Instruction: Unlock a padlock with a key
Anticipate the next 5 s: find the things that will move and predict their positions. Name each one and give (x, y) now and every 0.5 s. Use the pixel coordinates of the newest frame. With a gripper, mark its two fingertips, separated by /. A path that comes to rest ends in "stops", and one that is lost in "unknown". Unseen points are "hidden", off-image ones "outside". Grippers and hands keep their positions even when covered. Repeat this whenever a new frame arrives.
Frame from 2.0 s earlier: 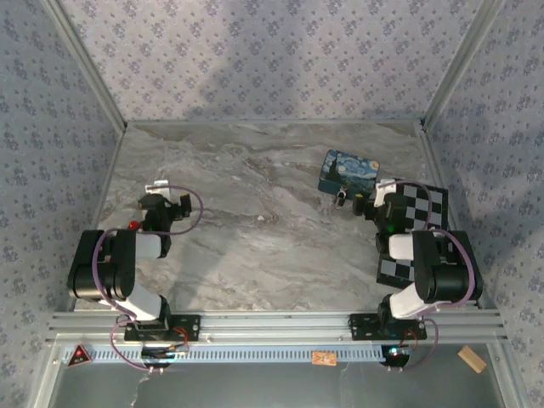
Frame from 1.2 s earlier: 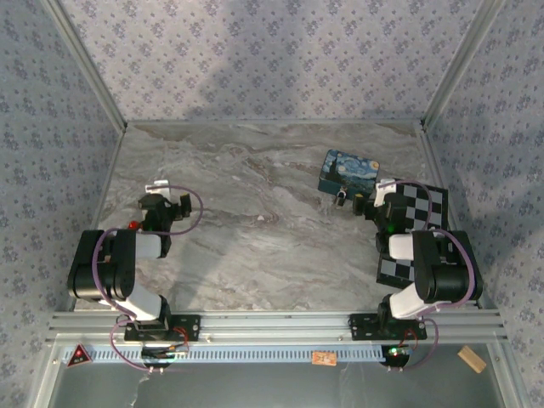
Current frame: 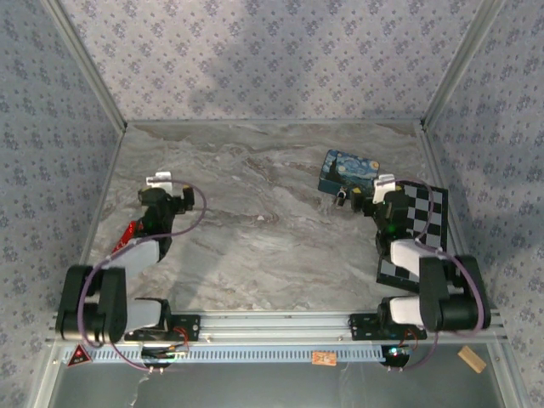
robot's left gripper: (154, 186)/(185, 183) (138, 204)/(163, 184) (156, 216)/(178, 200) (148, 223)/(171, 207) (143, 224)/(167, 208) (143, 226)/(167, 210) (143, 227)/(167, 211) (143, 228)/(167, 211) (144, 228)/(168, 211) (168, 226)/(189, 211) (214, 211)/(233, 207)
robot's right gripper: (359, 187)/(390, 185) (364, 158)/(393, 162) (297, 205)/(322, 195) (236, 261)/(255, 239) (225, 289)/(238, 265) (225, 292)/(232, 278) (226, 292)/(230, 284) (228, 289)/(230, 284) (231, 286)/(231, 286) (247, 248)/(247, 247) (268, 203)/(268, 203)

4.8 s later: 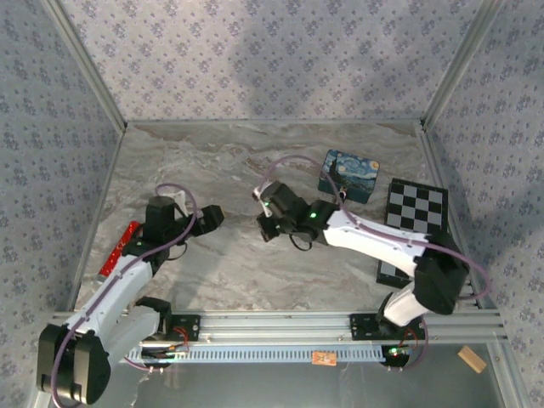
robot's left gripper: (200, 217)/(222, 209) (234, 205)/(249, 206) (255, 204)/(266, 212) (264, 203)/(272, 214) (266, 205)/(270, 213) (263, 204)/(268, 210) (258, 194)/(264, 200) (267, 194)/(273, 203) (272, 195)/(274, 198) (269, 197)/(269, 198) (265, 198)/(265, 198)
robot's right gripper: (260, 217)/(261, 217) (270, 193)/(270, 193) (257, 184)/(257, 184) (248, 189)/(248, 189) (253, 188)/(253, 188) (263, 192)/(264, 192) (266, 189)/(267, 189) (267, 179)/(267, 179) (265, 181)/(265, 181) (268, 178)/(268, 178) (267, 182)/(271, 180)

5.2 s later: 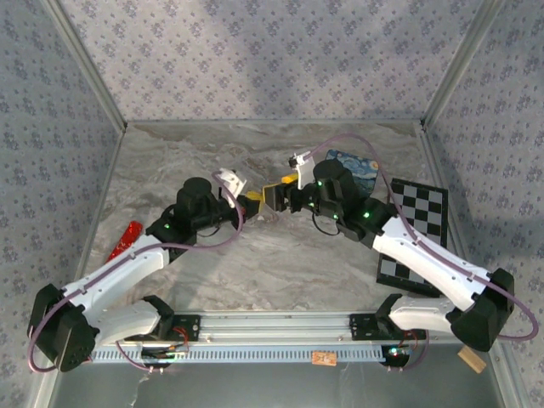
small metal key: (263, 197) hidden (280, 205) (281, 204) (281, 203) (281, 204) (281, 205) (281, 206) hidden hidden hidden
robot's left gripper: (264, 197)/(264, 197) (268, 205)/(268, 205) (276, 199)/(276, 200) (277, 198)/(277, 199) (278, 198)/(278, 198) (278, 199)/(278, 200) (278, 201)/(278, 202) (278, 201)/(278, 202) (276, 194)/(281, 209) (274, 158)/(292, 187) (299, 147)/(321, 154)
robot's right gripper: (265, 185)/(283, 177) (295, 176)/(310, 184) (289, 197)/(298, 208) (286, 191)/(292, 202) (284, 195)/(287, 201) (281, 199)/(283, 204) (284, 200)/(286, 203) (283, 200)/(284, 203) (289, 202)/(289, 202) (332, 191)/(332, 191) (353, 194)/(353, 194)

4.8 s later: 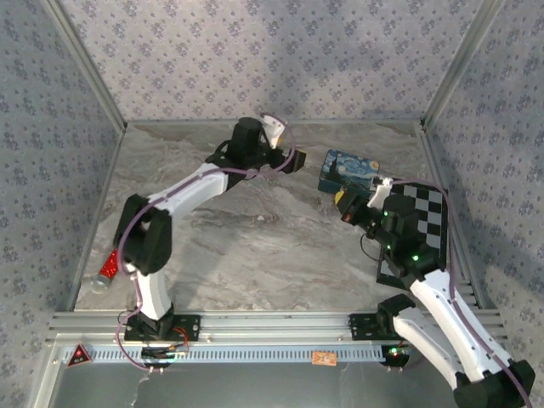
blue Starry Night tin box: (348, 176) (349, 176) (350, 176) (333, 180) (305, 187) (280, 197) (277, 209) (278, 212) (278, 209) (280, 203) (278, 208)
small dark padlock: (340, 199) (340, 199) (341, 199) (323, 202) (293, 206) (268, 215) (275, 230) hidden hidden hidden hidden
robot's left gripper: (284, 139)/(307, 152) (321, 155)/(344, 161) (317, 160)/(342, 166) (319, 164)/(342, 170) (275, 173)/(299, 174) (236, 191)/(260, 189) (232, 211)/(261, 212) (264, 240)/(282, 244) (276, 233)/(295, 237) (281, 226)/(290, 227) (278, 230)/(287, 231)
robot's right gripper: (340, 192)/(340, 192) (366, 200)/(366, 200) (366, 202)/(367, 202) (366, 202)/(367, 202) (364, 202)/(364, 202) (358, 199)/(358, 199) (355, 199)/(355, 199) (344, 208)/(344, 209) stops

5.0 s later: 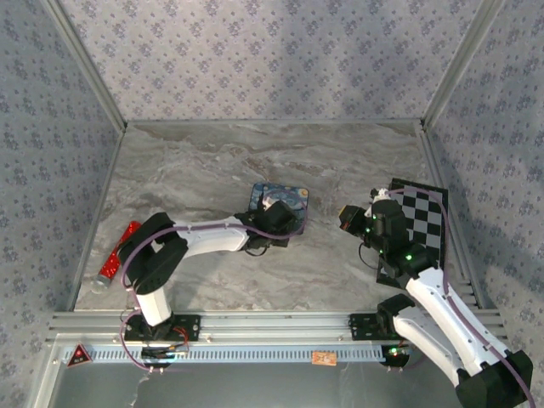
blue Starry Night tin box: (278, 208) (278, 205) (279, 202) (279, 198) (280, 196) (280, 195) (276, 197) stops
small metal key: hidden hidden hidden hidden (297, 218) (298, 213) (309, 212) (320, 215) (324, 218) stops
robot's left gripper: (278, 230)/(287, 231) (279, 227)/(288, 225) (280, 223)/(288, 221) (284, 216)/(291, 213) (286, 211)/(292, 206) (288, 208)/(294, 203) (278, 214)/(284, 210) (269, 225)/(276, 223) (263, 227)/(280, 225) (263, 226)/(277, 226) (272, 219)/(280, 219)
robot's right gripper: (343, 207)/(344, 208) (339, 213)/(339, 213) (321, 222)/(321, 222) (304, 226)/(304, 226) (303, 219)/(303, 219) (302, 214)/(302, 214) (310, 211)/(310, 211) (328, 215)/(328, 215) (329, 218)/(329, 218) stops

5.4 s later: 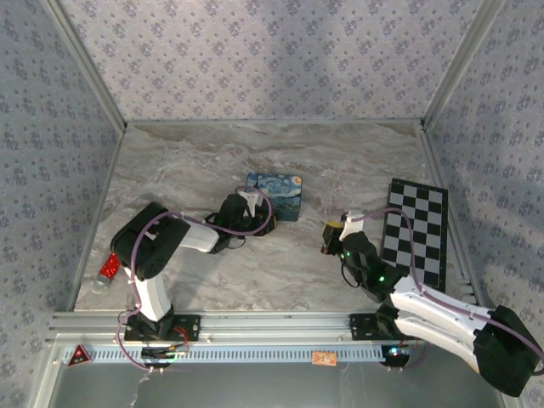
blue Starry Night tin box: (273, 196) (275, 197) (277, 196) (279, 193) (280, 190) stops
small dark padlock: hidden (275, 215) (278, 213) (283, 210) (285, 209) stops
small metal key: (324, 221) (314, 222) (302, 220) (297, 216) (299, 214) (299, 214) (299, 213) stops
robot's left gripper: (274, 219)/(278, 219) (275, 215)/(277, 214) (282, 211)/(283, 209) (285, 206)/(286, 204) stops
robot's right gripper: (328, 222)/(328, 222) (318, 223)/(318, 223) (302, 223)/(303, 223) (299, 214)/(299, 214) (303, 214)/(303, 214) (302, 214)/(302, 214) stops

